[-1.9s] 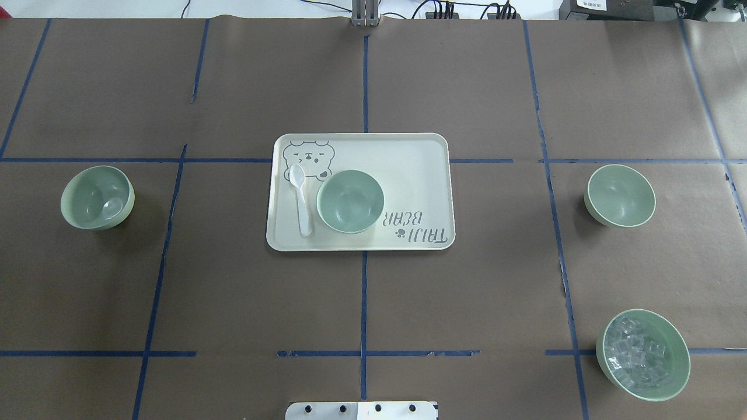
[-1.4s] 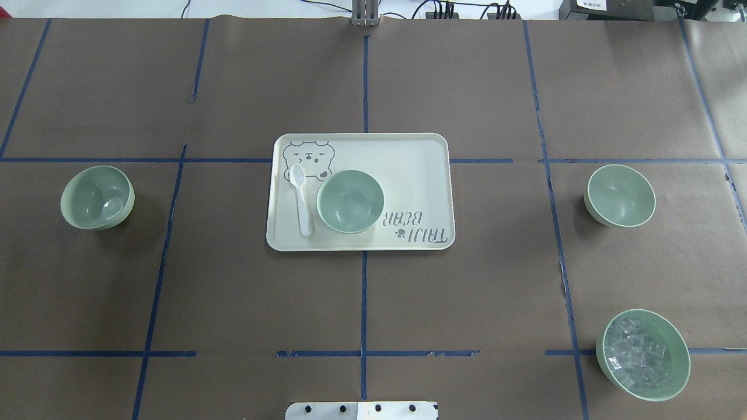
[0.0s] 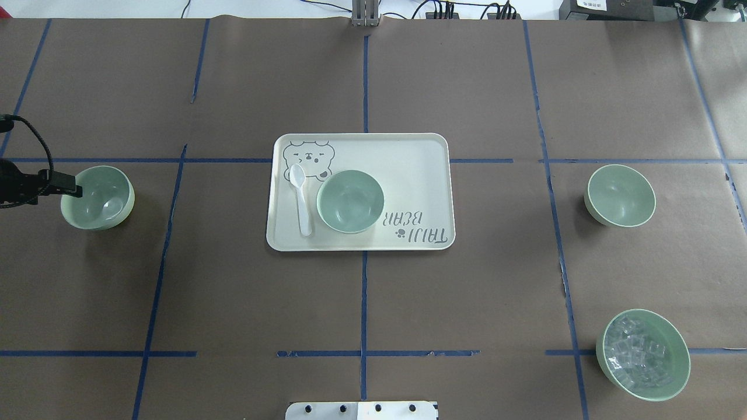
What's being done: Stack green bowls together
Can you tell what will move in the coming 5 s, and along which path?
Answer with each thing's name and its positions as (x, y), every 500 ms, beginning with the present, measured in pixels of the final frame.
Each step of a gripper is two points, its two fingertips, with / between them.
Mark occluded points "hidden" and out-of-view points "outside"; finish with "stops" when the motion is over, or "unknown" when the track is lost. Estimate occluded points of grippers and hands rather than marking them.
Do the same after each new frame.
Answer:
pale green bowl: (98, 197) (98, 197) (98, 197) (102, 199) (111, 191) (129, 172) (158, 146) (198, 134) (244, 142) (292, 156) (340, 171)
pale green bowl: (620, 196) (620, 196) (620, 196) (620, 196) (620, 196) (620, 196) (620, 196) (620, 196) (619, 190) (619, 182) (619, 174)
robot's left gripper: (34, 197)/(76, 191) (48, 206)/(87, 201) (60, 209)/(80, 206) (69, 207)/(76, 206) (79, 208)/(82, 208) (102, 181)/(105, 180) (137, 156)/(139, 155) (171, 151)/(173, 149) (217, 164)/(219, 162) (272, 168)/(274, 166) (311, 193)/(313, 192)
robot's right gripper: outside outside outside outside outside (712, 151)/outside (652, 171)/(691, 174) (634, 192)/(672, 193) (635, 197)/(653, 197) (638, 195)/(640, 195) (641, 178)/(643, 178)

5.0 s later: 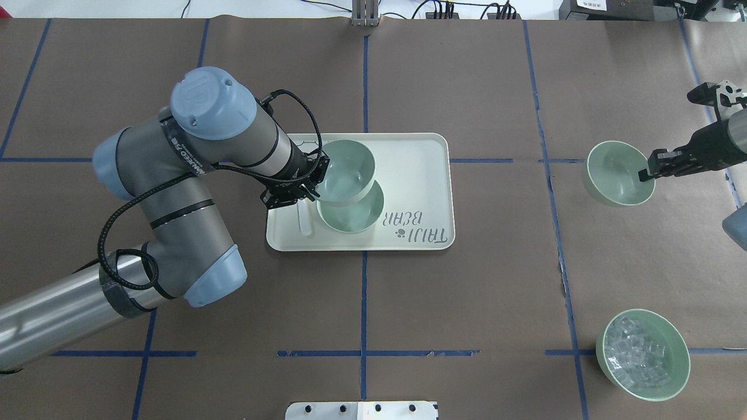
pale green bowl: (342, 171) (350, 185) (351, 196) stops
pale green bowl: (619, 174) (620, 164) (617, 155) (594, 138) (515, 127) (411, 140) (366, 167) (350, 186) (349, 191) stops
robot's left gripper: (312, 194)/(314, 192) (322, 206)/(323, 204) (316, 215)/(334, 203) (292, 203)/(333, 179) (237, 163)/(282, 143) (167, 130)/(216, 114) (99, 109)/(151, 99) (70, 103)/(123, 95) (68, 104)/(121, 96) (65, 106)/(118, 99) (20, 109)/(74, 108)
robot's right gripper: (641, 177)/(643, 177) (643, 165)/(645, 165) (639, 160)/(640, 160) (605, 136)/(607, 137) (510, 134)/(512, 134) (436, 146)/(437, 147) (394, 174)/(396, 175) (381, 191)/(383, 191) (375, 186)/(390, 187) (384, 170)/(429, 175) (482, 170)/(529, 165)

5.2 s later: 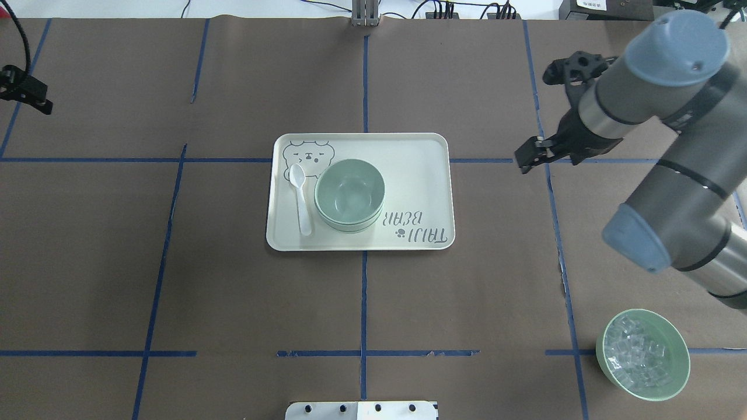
robot's left gripper: outside/(49, 109) outside outside outside stops
robot's right gripper: (520, 168)/(566, 161) (665, 168)/(707, 153) outside outside outside outside outside outside outside outside outside

